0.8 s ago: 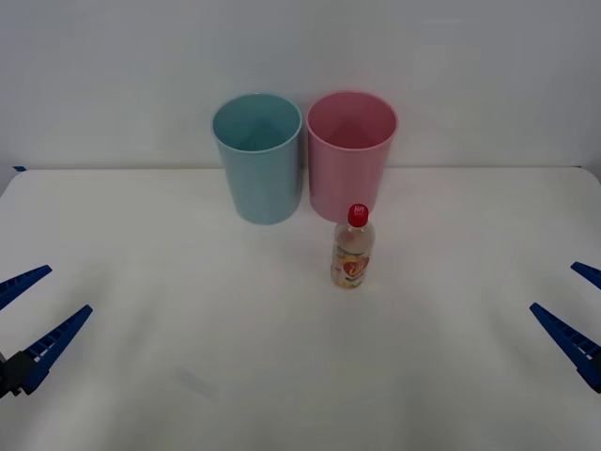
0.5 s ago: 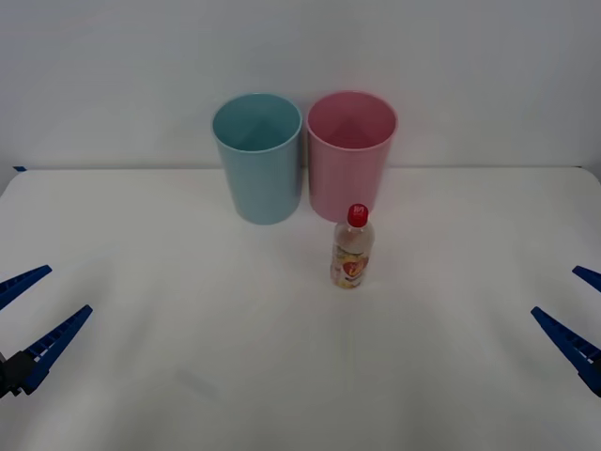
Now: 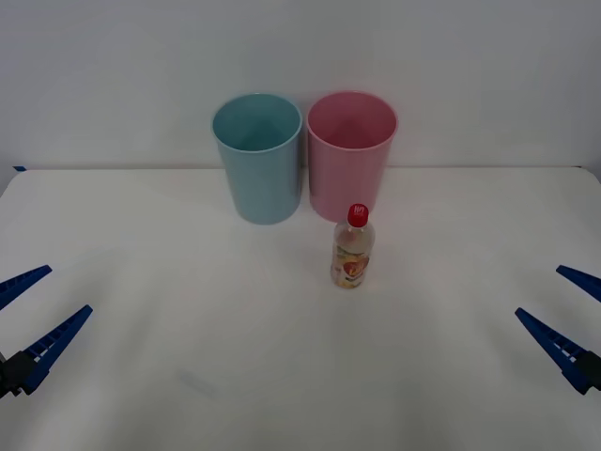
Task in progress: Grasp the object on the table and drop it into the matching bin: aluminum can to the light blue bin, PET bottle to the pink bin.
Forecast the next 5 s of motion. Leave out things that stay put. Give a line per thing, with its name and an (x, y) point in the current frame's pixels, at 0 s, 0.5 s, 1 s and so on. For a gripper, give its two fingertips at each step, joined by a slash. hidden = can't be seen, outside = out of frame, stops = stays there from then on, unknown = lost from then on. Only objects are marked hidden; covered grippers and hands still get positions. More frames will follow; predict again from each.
PET bottle with red cap: (352, 248) (352, 248) (352, 248) (352, 248) (352, 248) (352, 248) (352, 248) (352, 245) (357, 241) (364, 235) (382, 194)
robot's right gripper: (518, 311)/(555, 272) (471, 300)/(511, 260) (428, 292)/(465, 256) (390, 287)/(428, 253) (362, 282)/(399, 249) (339, 273)/(375, 241) (326, 265)/(361, 234) (329, 258)/(354, 237) (338, 251)/(346, 244) (346, 244)/(355, 237) (359, 204)/(369, 197)

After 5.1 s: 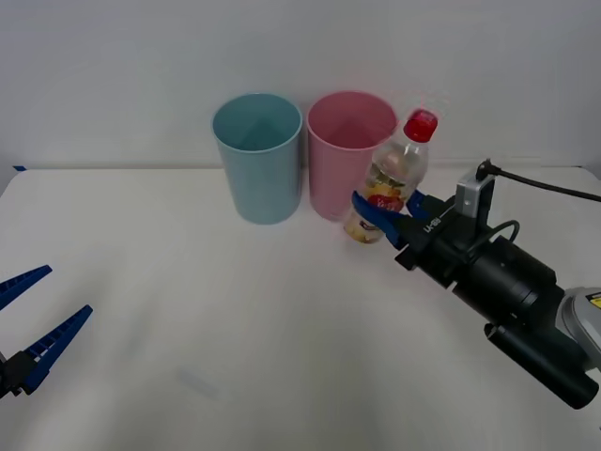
PET bottle with red cap: (389, 179) (405, 114) (398, 70) (375, 57) (361, 65) (351, 115) (350, 176) stops
robot's right gripper: (363, 189)/(374, 182) (376, 128)/(387, 122) (372, 85)/(382, 79) (353, 70)/(363, 65) (346, 66)/(356, 62) (333, 70)/(368, 56) (340, 96)/(383, 74) (367, 151)/(409, 120) (398, 202)/(440, 162) (435, 254)/(477, 212) (477, 303)/(518, 262)

